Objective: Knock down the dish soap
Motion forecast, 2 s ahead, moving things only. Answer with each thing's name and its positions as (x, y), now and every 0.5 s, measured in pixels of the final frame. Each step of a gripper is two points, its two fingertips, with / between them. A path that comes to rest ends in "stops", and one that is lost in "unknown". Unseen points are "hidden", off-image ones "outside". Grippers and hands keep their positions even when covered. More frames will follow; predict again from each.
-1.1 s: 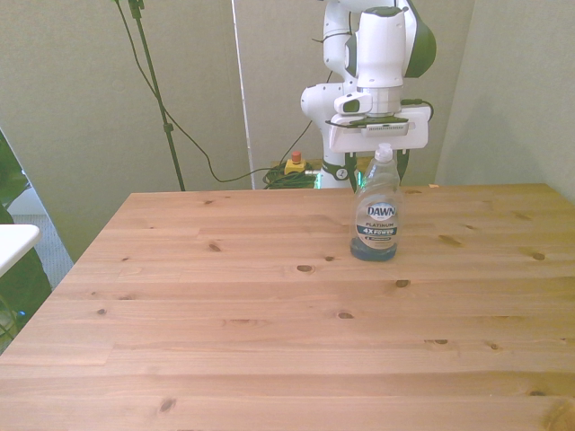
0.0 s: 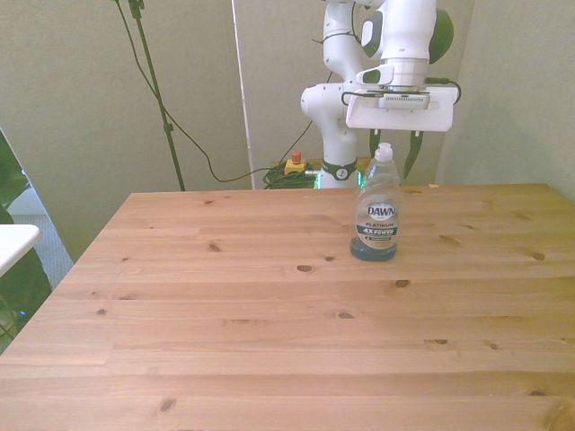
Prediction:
clear bottle of blue dish soap: (377, 209) (377, 209) (381, 229) (383, 279) (379, 312)
gripper: (373, 173)/(407, 174) (361, 173)/(374, 174) (372, 192)/(372, 192) (386, 227)/(386, 227) (374, 266)/(374, 266)

